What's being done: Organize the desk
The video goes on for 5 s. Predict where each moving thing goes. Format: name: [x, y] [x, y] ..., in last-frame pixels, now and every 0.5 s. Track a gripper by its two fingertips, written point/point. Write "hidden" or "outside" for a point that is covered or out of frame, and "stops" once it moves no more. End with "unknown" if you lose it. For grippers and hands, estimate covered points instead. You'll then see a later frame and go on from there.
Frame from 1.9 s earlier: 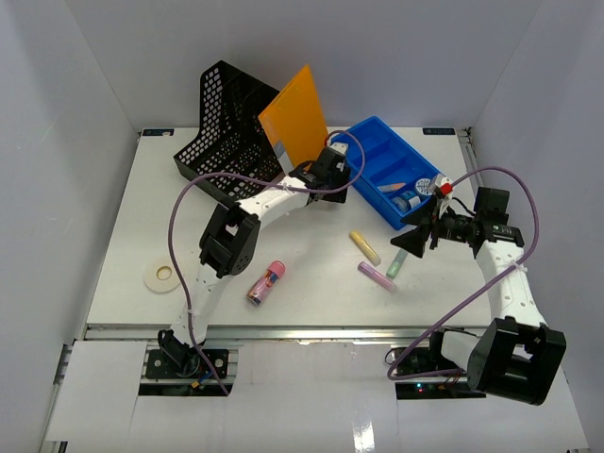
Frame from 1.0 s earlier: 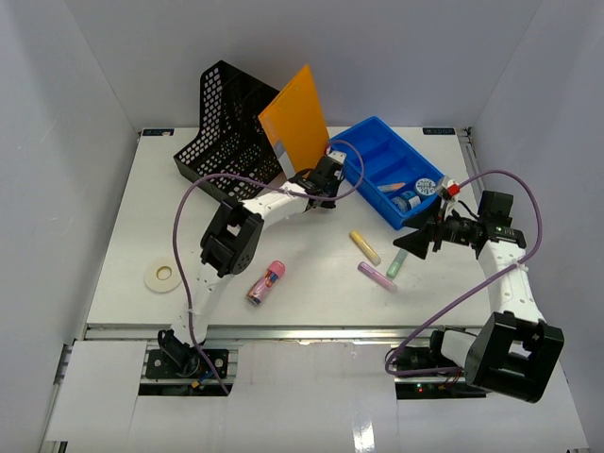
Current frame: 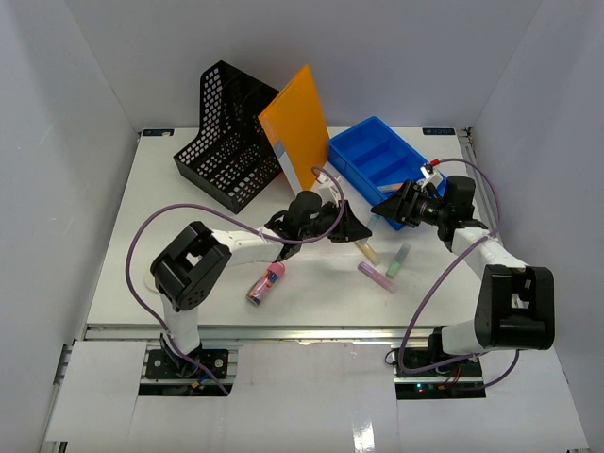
light blue highlighter: [371, 226] [372, 227] [374, 228] [386, 192] [399, 170] [398, 161] [393, 171] [390, 175] stops
robot's left gripper: [366, 233]/[371, 233] [369, 235]/[374, 235] [371, 234]/[376, 235] [351, 227]/[371, 231] [316, 245]/[334, 243] [312, 250]/[331, 249] [306, 245]/[327, 245] [305, 241]/[326, 244] [304, 251]/[324, 253] [300, 257]/[320, 258] [303, 264]/[321, 262]
robot's right gripper: [372, 208]/[383, 213] [368, 207]/[377, 211] [371, 208]/[375, 209] [377, 182]/[382, 180] [387, 161]/[392, 156] [383, 150]/[387, 144] [376, 164]/[388, 145] [389, 254]/[387, 221] [406, 277]/[392, 250] [401, 272]/[388, 254] [397, 266]/[393, 259]

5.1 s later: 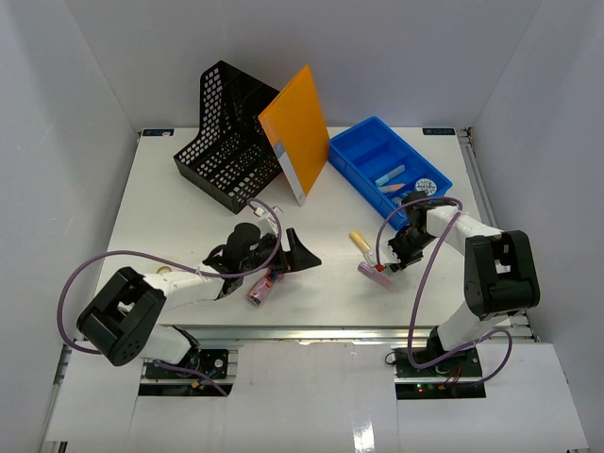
green highlighter: [396, 260] hidden hidden hidden hidden hidden hidden [399, 178] stops
yellow highlighter: [365, 247] [365, 247] [365, 247] [365, 247] [365, 247] [365, 247] [365, 247] [365, 247] [366, 247] [362, 247] [348, 234]
robot's left gripper: [304, 264]/[321, 262] [311, 261]/[328, 256] [315, 259]/[333, 255] [316, 259]/[335, 255] [323, 257]/[341, 254] [340, 246]/[362, 243] [341, 243]/[367, 240] [345, 238]/[368, 235] [351, 235]/[365, 233] [353, 232]/[362, 232] [341, 220]/[348, 219]
robot's right gripper: [397, 266]/[393, 259] [384, 220]/[384, 211] [384, 180]/[385, 172] [391, 162]/[391, 154] [392, 172]/[391, 158] [397, 163]/[406, 143] [384, 238]/[395, 221] [393, 238]/[406, 220] stops

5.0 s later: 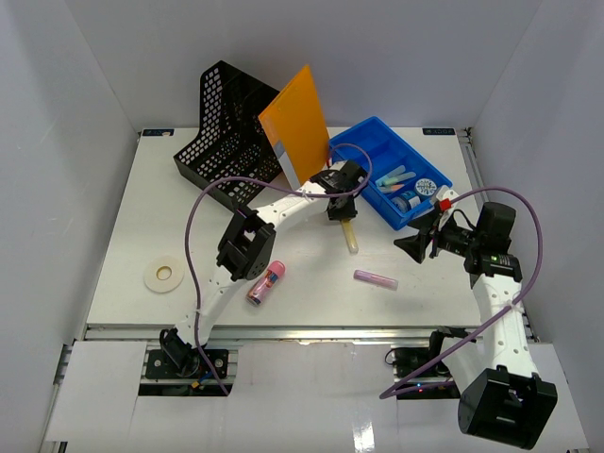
yellow highlighter: [348, 234] [347, 234] [346, 234] [345, 234] [347, 233] [344, 233] [350, 241] [355, 239] [357, 231] [360, 222] [360, 221]
robot's left gripper: [340, 219]/[347, 218] [323, 218]/[341, 217] [327, 225]/[347, 225] [337, 226]/[352, 226] [339, 225]/[350, 225] [340, 225]/[347, 226] [343, 236]/[350, 235] [361, 221]/[367, 219] [361, 212]/[367, 209] [360, 214]/[366, 211] [356, 215]/[367, 209]
robot's right gripper: [394, 240]/[407, 222] [393, 241]/[405, 224] [392, 242]/[405, 225] [392, 243]/[404, 227] [392, 243]/[404, 226] [392, 244]/[403, 227] [379, 242]/[389, 234] [364, 227]/[375, 224] [361, 225]/[370, 226] [357, 221]/[361, 222] [357, 221]/[359, 222]

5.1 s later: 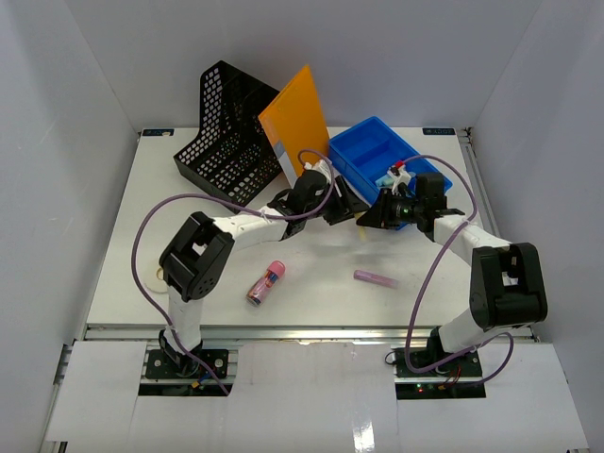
yellow highlighter: [360, 221] [364, 214] [394, 164] [399, 167] [397, 175] [397, 175] [397, 175] [397, 175] [397, 175] hidden hidden
robot's left gripper: [356, 214]/[368, 207] [339, 198]/[361, 192] [286, 220]/[309, 221] [289, 248]/[309, 252] [285, 247]/[305, 253] [272, 261]/[293, 265] [268, 265]/[288, 268] [267, 267]/[288, 269] [267, 273]/[288, 275] stops
robot's right gripper: [357, 221]/[359, 222] [360, 212]/[363, 211] [392, 159]/[396, 161] [401, 160]/[404, 164] [390, 152]/[404, 161] [353, 235]/[361, 212] [371, 286]/[375, 259] [373, 278]/[374, 271] [379, 245]/[379, 238] [400, 176]/[400, 168] [400, 170]/[399, 162]

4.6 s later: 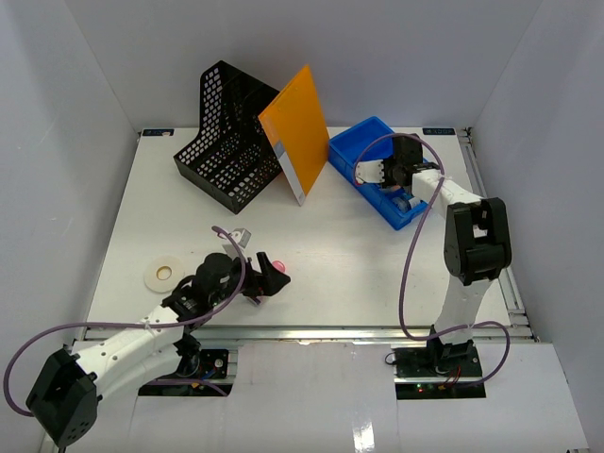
pink-capped pen tube: [266, 283] [266, 283] [266, 283] [268, 284] [282, 276] [312, 247] [341, 219] [364, 196] [367, 194] [380, 170] [386, 137]
robot's left gripper: [268, 277]/[289, 278] [268, 273]/[291, 274] [264, 263]/[291, 264] [259, 273]/[287, 280] [278, 273]/[293, 278] [356, 200]/[369, 201] [369, 192]/[379, 190] [369, 190]/[378, 187] [361, 194]/[375, 189] [288, 168]/[312, 165] [226, 230]/[253, 222]
robot's right gripper: [402, 170]/[401, 163] [400, 172]/[398, 160] [402, 166]/[405, 150] [367, 234]/[373, 215] [377, 236]/[384, 216] [386, 229]/[396, 213] [363, 217]/[378, 206] [351, 202]/[368, 197] [351, 207]/[361, 203] [372, 163]/[385, 163] [376, 141]/[387, 149]

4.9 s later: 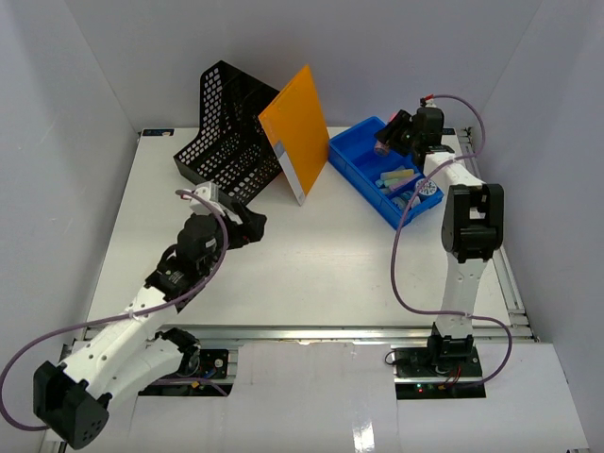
pink-capped pen tube: [387, 135] [384, 147] [380, 159] stops
white tape roll: hidden hidden hidden [164, 275] [164, 275] [164, 275] [164, 275] [166, 276] [165, 277] [184, 268] [255, 250]
robot's left gripper: [237, 222]/[264, 216] [218, 247]/[244, 235] [214, 250]/[239, 234] [188, 255]/[210, 235] [160, 270]/[179, 247] [157, 265]/[172, 244] [166, 267]/[180, 246] [167, 276]/[182, 254] [170, 274]/[180, 260] [189, 260]/[195, 254] [262, 243]/[267, 239]
robot's right gripper: [376, 135]/[387, 143] [372, 140]/[386, 154] [382, 137]/[400, 150] [367, 193]/[380, 183] [368, 239]/[377, 220] [379, 243]/[389, 226] [386, 242]/[396, 225] [386, 241]/[394, 222] [387, 245]/[392, 221] [387, 249]/[392, 225] [374, 257]/[378, 236]

